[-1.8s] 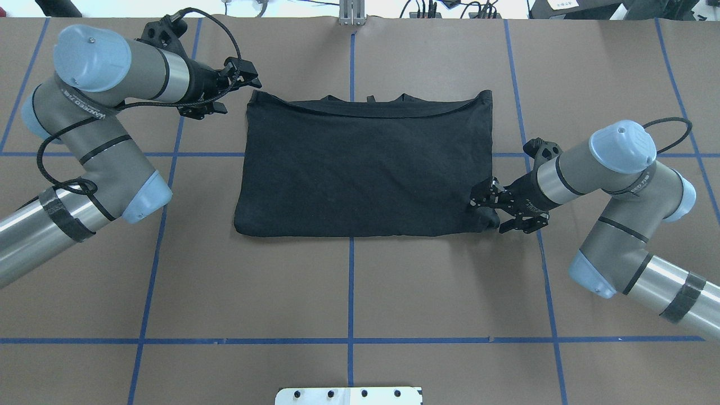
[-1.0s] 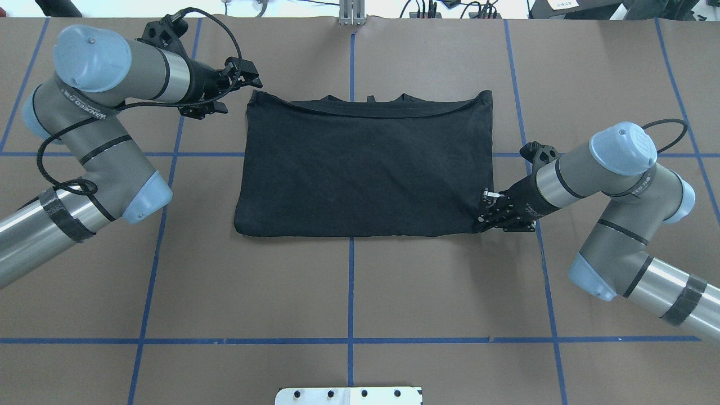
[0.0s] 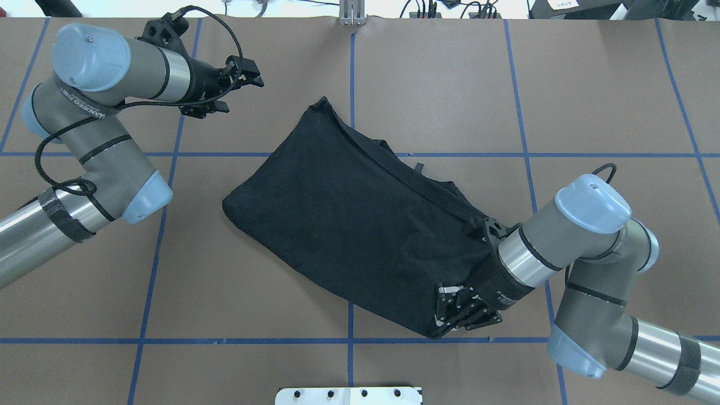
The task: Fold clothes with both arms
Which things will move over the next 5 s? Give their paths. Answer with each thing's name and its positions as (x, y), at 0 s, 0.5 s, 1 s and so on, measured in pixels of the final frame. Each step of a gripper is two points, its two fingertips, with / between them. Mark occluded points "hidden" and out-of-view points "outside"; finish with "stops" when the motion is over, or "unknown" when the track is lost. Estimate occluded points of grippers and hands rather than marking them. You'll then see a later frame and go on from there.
black folded shirt: (362, 227) (373, 249) (377, 258) (377, 258) (377, 258) (377, 258) (377, 258) (377, 258) (376, 257) (376, 256) (365, 246)
robot's left gripper: (229, 106)/(261, 83) (230, 110)/(262, 87) (232, 135)/(264, 114) (217, 186)/(250, 168) (220, 214)/(254, 198) (222, 224)/(256, 208) (226, 227)/(258, 212) (230, 228)/(259, 215) (242, 225)/(254, 220) (247, 220)/(248, 219) (236, 195)/(237, 195)
robot's right gripper: (432, 330)/(434, 331) (422, 369)/(426, 370) (409, 336)/(445, 349) (419, 260)/(456, 281) (425, 238)/(461, 260) (427, 233)/(462, 255) (428, 230)/(463, 253) (429, 229)/(464, 251) (431, 226)/(465, 249) (432, 224)/(467, 247) (436, 217)/(470, 241)

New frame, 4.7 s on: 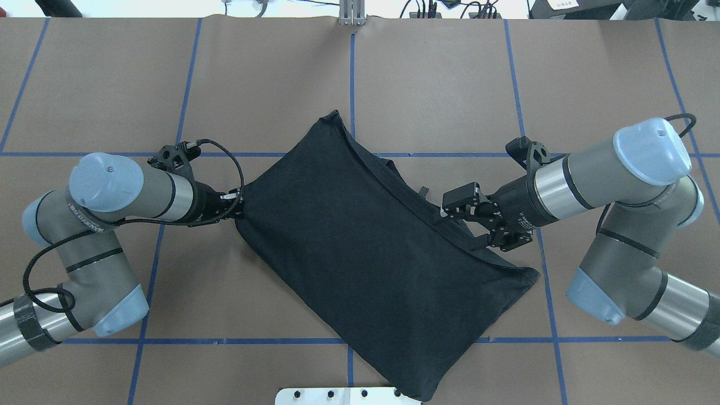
black folded shirt: (376, 255) (357, 237) (346, 218) (339, 202) (338, 194) stops
robot's left gripper: (242, 214)/(243, 213) (243, 168)/(244, 168) (259, 121)/(260, 120) (269, 96)/(270, 96) (260, 78)/(268, 74) (220, 73)/(252, 57) (188, 90)/(223, 76) (180, 95)/(215, 81) stops
robot's right gripper: (433, 222)/(468, 245) (438, 213)/(471, 237) (440, 212)/(473, 236) (441, 209)/(475, 234) (444, 201)/(477, 225) (437, 203)/(471, 220) (416, 231)/(453, 232) (402, 250)/(443, 240) (404, 264)/(444, 248) (412, 275)/(451, 257) (415, 277)/(453, 258)

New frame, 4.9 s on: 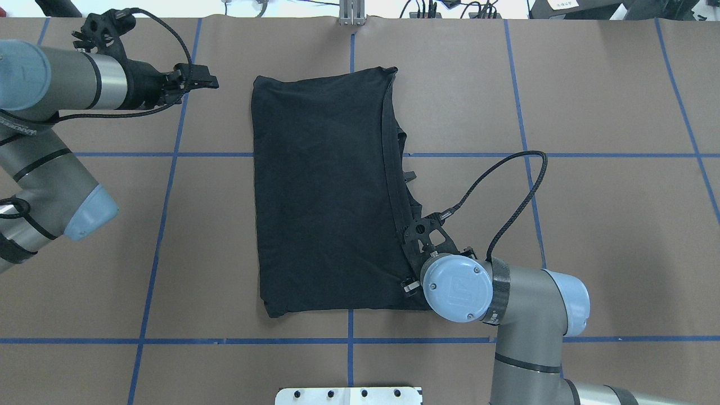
robot's right gripper: (414, 278)/(452, 259) (424, 268)/(462, 249) (446, 256)/(484, 236) (440, 242)/(479, 223) (411, 251)/(449, 230) (409, 260)/(443, 240) (417, 257)/(438, 245) (412, 259)/(435, 245) (410, 261)/(434, 247) stops

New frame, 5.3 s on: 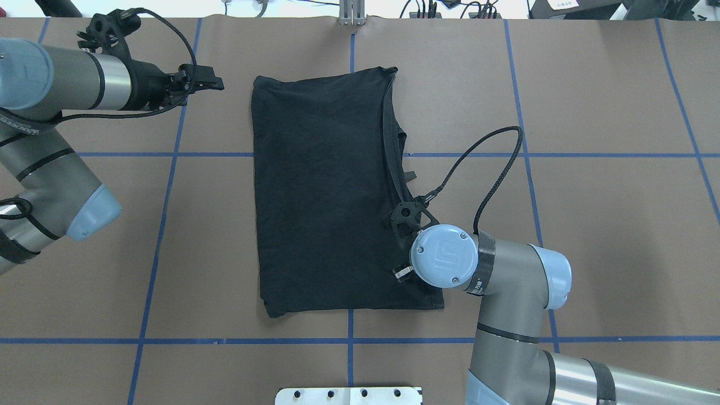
robot's right gripper: (412, 265)/(433, 252) (422, 256)/(424, 255) (424, 250)/(425, 249) (431, 256)/(432, 255) (435, 256)/(437, 255) (431, 252)/(446, 248) (411, 249)/(451, 237) (410, 239)/(448, 226) (415, 235)/(453, 222) (424, 222)/(462, 209) (436, 212)/(475, 199)

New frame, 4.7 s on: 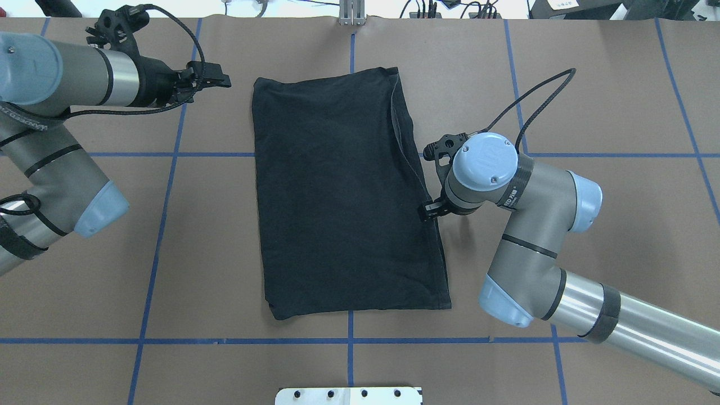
robot's left gripper: (194, 96)/(229, 82) (195, 95)/(230, 81) (194, 96)/(229, 82) (192, 98)/(227, 84) (194, 98)/(228, 84) (195, 99)/(230, 85) (198, 100)/(233, 85) (219, 127)/(251, 108) (246, 208)/(274, 186) (256, 260)/(283, 237) (255, 294)/(284, 272)
robot's right gripper: (432, 216)/(470, 203) (431, 206)/(469, 194) (396, 171)/(434, 160) (392, 148)/(429, 137) (411, 143)/(446, 132) (428, 134)/(464, 123) (428, 133)/(465, 123) (426, 156)/(467, 155) (414, 176)/(457, 182) (407, 191)/(447, 198) (406, 194)/(447, 202)

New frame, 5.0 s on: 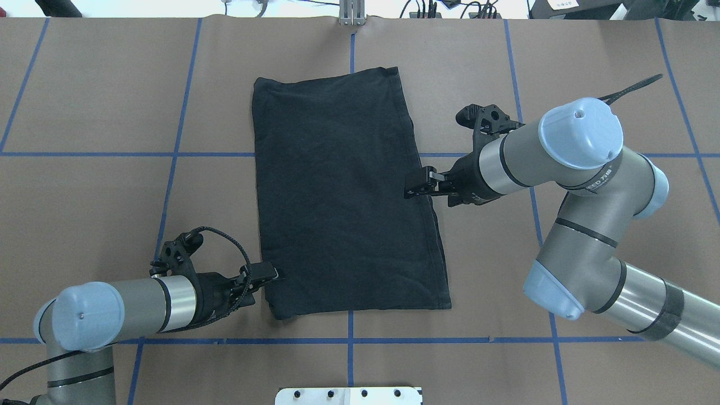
robot's left gripper: (256, 295)/(284, 273) (262, 306)/(291, 285) (271, 304)/(294, 287) (282, 297)/(290, 291) (273, 298)/(292, 284) (273, 296)/(292, 283) (283, 289)/(284, 288) stops
robot's right gripper: (406, 194)/(447, 202) (407, 195)/(447, 203) (407, 197)/(447, 204) (407, 197)/(448, 204) (410, 199)/(450, 206) (411, 199)/(451, 206) (416, 203)/(456, 210) (407, 226)/(447, 240) (406, 258)/(447, 272) (409, 280)/(451, 292) (412, 284)/(453, 296)

